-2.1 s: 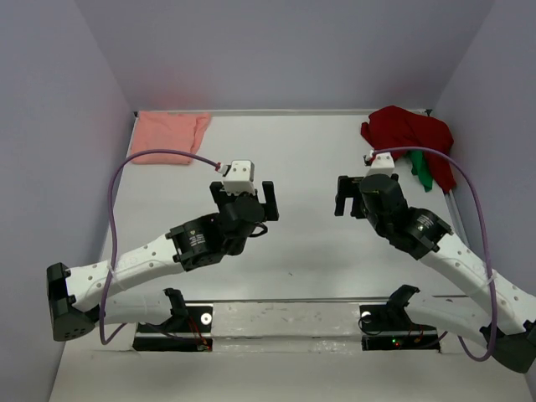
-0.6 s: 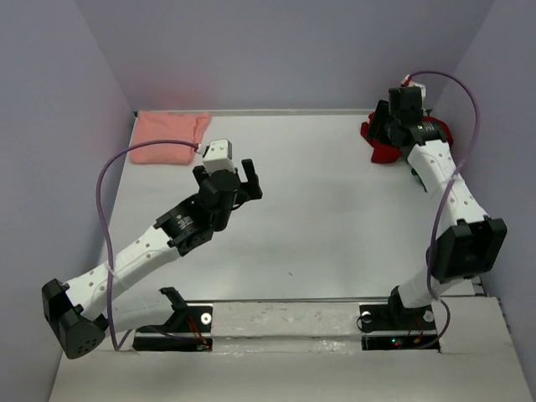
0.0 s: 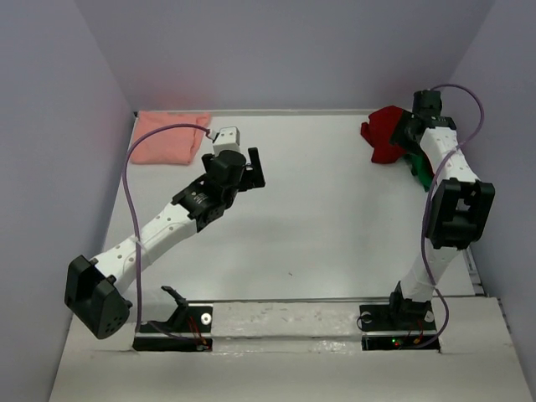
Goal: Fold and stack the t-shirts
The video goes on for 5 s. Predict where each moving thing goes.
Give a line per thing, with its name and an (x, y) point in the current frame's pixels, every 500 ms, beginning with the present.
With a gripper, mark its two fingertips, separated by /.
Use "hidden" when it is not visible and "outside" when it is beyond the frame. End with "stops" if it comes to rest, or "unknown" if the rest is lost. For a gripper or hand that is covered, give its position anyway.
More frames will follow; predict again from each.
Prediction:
dark red t-shirt: (407, 138) (407, 138) (407, 138) (407, 138) (406, 135) (400, 117) (395, 103) (294, 164) (231, 211) stops
robot's left gripper: (231, 173)/(259, 170) (235, 169)/(263, 167) (236, 168)/(264, 167) (236, 168)/(265, 167) (238, 169)/(266, 168) (239, 177)/(266, 178) (230, 180)/(257, 181) (211, 162)/(242, 159) (204, 160)/(239, 156) (225, 179)/(258, 178) (228, 177)/(259, 176)
robot's right gripper: (393, 145)/(406, 150) (379, 158)/(391, 164) (389, 145)/(401, 152) (388, 149)/(394, 152) (397, 133)/(397, 133) (428, 27)/(428, 27) (421, 22)/(421, 22) (257, 131)/(284, 117) (325, 107)/(343, 105) (306, 184)/(315, 183) (295, 176)/(310, 175)

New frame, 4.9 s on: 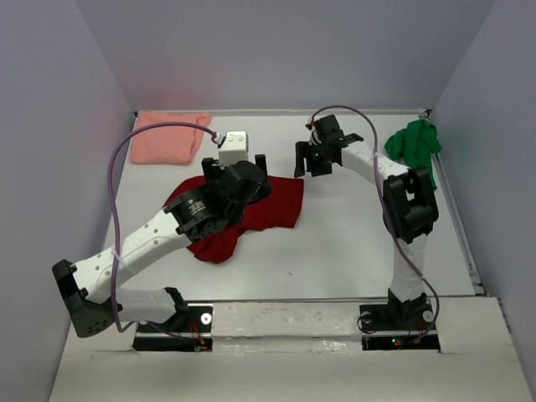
dark red t-shirt: (231, 211) (231, 211) (231, 211) (231, 211) (231, 211) (246, 190) (317, 149) (342, 146) (310, 163) (332, 177) (372, 188)
robot's left gripper: (228, 177)/(259, 176) (224, 176)/(256, 174) (223, 175)/(255, 174) (223, 173)/(255, 172) (222, 172)/(254, 170) (204, 172)/(236, 167) (179, 165)/(211, 157) (192, 171)/(224, 166) (192, 175)/(223, 170) (196, 177)/(227, 173) (247, 196)/(275, 203)
robot's right gripper: (295, 176)/(310, 175) (294, 170)/(307, 170) (298, 177)/(309, 177) (297, 179)/(306, 180) (297, 185)/(297, 185) (312, 143)/(312, 143) (339, 51)/(339, 51) (365, 51)/(365, 51) (274, 86)/(274, 86) (373, 8)/(373, 8) outside

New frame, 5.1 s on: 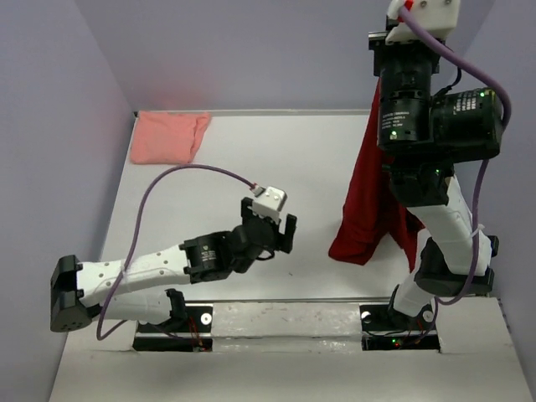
dark red t-shirt: (382, 191) (348, 169) (345, 165) (343, 161) (339, 162) (333, 166) (326, 171) stops
robot's left gripper: (268, 214)/(295, 225) (284, 221)/(312, 233) (315, 234)/(341, 249) (303, 224)/(303, 224) (247, 199)/(247, 199) (286, 214)/(290, 215) (312, 240)/(325, 244) (331, 232)/(346, 236) (353, 235)/(366, 242) (349, 224)/(363, 228) (340, 222)/(340, 222)
robot's right gripper: outside (390, 1)/(390, 1) (387, 3)/(387, 3) (405, 1)/(405, 1) (392, 8)/(392, 8) (378, 15)/(378, 15) (371, 16)/(371, 16) (371, 16)/(371, 16) (370, 16)/(370, 16) (370, 17)/(370, 17) (366, 19)/(366, 19)

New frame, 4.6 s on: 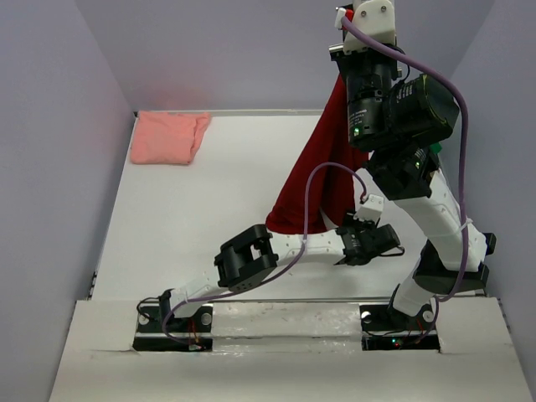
dark red t-shirt: (326, 169) (322, 168) (323, 183) (322, 196) (307, 180) (298, 163) (305, 174) (304, 176) (297, 172) (273, 173) (248, 169)
robot's left gripper: (345, 224)/(358, 228) (336, 224)/(336, 224) (309, 260)/(309, 260) (257, 238)/(257, 238) (198, 175)/(198, 175) (166, 157)/(166, 157) (151, 148)/(151, 148) (165, 134)/(165, 134) (130, 146)/(130, 146) (138, 132)/(138, 132) (124, 124)/(124, 124)
robot's right gripper: (368, 18)/(368, 18) (365, 19)/(365, 19) (365, 50)/(365, 50) (409, 75)/(409, 75) (414, 103)/(414, 103) (445, 71)/(445, 71) (522, 75)/(522, 75) (467, 51)/(467, 51) (533, 50)/(533, 50) (409, 48)/(409, 48) (408, 43)/(408, 43)

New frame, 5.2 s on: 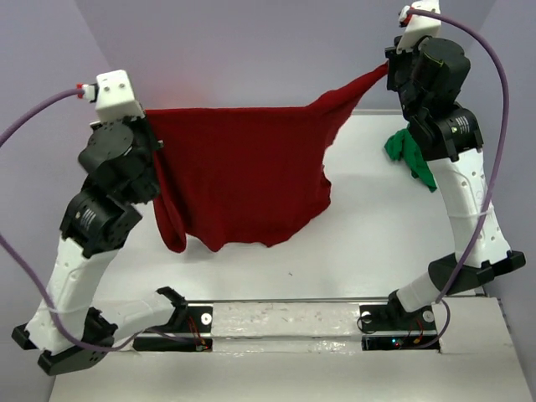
dark red t-shirt: (246, 164) (276, 134) (269, 171) (268, 188) (267, 126) (287, 104) (283, 113) (271, 127) (270, 126) (274, 128) (279, 145)
robot's left gripper: (137, 112)/(137, 112) (155, 70)/(155, 70) (69, 87)/(69, 87) (147, 67)/(147, 67) (151, 47)/(151, 47) (153, 56)/(153, 56) (149, 55)/(149, 55) (163, 41)/(163, 41) (155, 43)/(155, 43) (138, 55)/(138, 55) (177, 28)/(177, 28)
robot's right gripper: (403, 53)/(403, 53) (412, 47)/(412, 47) outside (431, 21)/(431, 21) (419, 17)/(419, 17) (422, 31)/(422, 31) (446, 29)/(446, 29) (391, 30)/(391, 30) (435, 7)/(435, 7) (434, 24)/(434, 24) (376, 14)/(376, 14)

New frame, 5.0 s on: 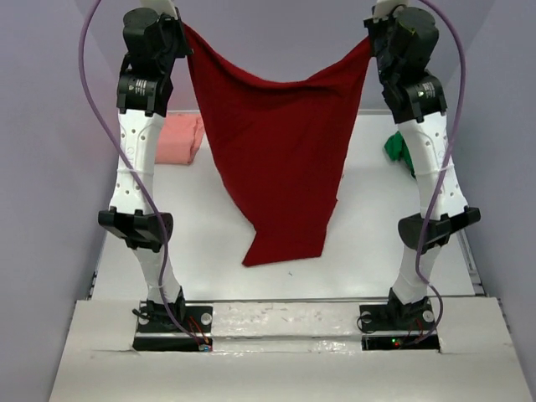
dark red t-shirt: (279, 146) (279, 78) (291, 136) (290, 166) (290, 179) (296, 168) (287, 138) (300, 110) (275, 176) (290, 177) (293, 138)
robot's left gripper: (179, 28)/(179, 28) (166, 34)/(166, 34) (182, 135)/(182, 135) (196, 151)/(196, 151) (216, 188)/(216, 188) (234, 125)/(234, 125) (225, 46)/(225, 46) (196, 59)/(196, 59) (138, 108)/(138, 108) (173, 106)/(173, 106) (167, 101)/(167, 101)
robot's right gripper: (389, 18)/(389, 18) (440, 8)/(440, 8) (400, 101)/(400, 101) (381, 148)/(381, 148) (386, 184)/(386, 184) (383, 107)/(383, 107) (353, 48)/(353, 48) (428, 24)/(428, 24) (460, 39)/(460, 39) (428, 48)/(428, 48) (441, 48)/(441, 48)

